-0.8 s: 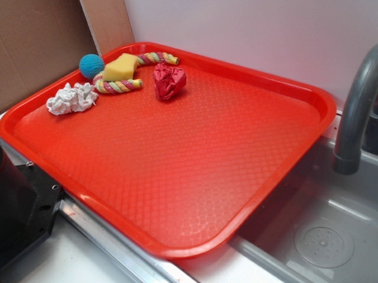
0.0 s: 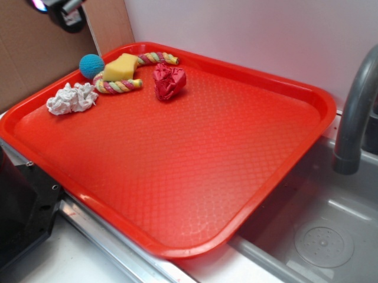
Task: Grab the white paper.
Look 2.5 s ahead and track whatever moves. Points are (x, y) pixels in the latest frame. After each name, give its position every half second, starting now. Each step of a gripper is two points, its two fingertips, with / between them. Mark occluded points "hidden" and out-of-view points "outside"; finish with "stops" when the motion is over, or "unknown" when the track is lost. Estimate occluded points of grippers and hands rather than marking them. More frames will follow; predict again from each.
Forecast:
crumpled white paper: (72, 99) (72, 99) (70, 101) (70, 93) (73, 76) (76, 59)
robot's right gripper: (48, 8)/(74, 21) (79, 40)/(99, 59) (68, 88)/(84, 106) (68, 104)/(81, 119) (69, 110)/(76, 118) (82, 82)/(87, 88)

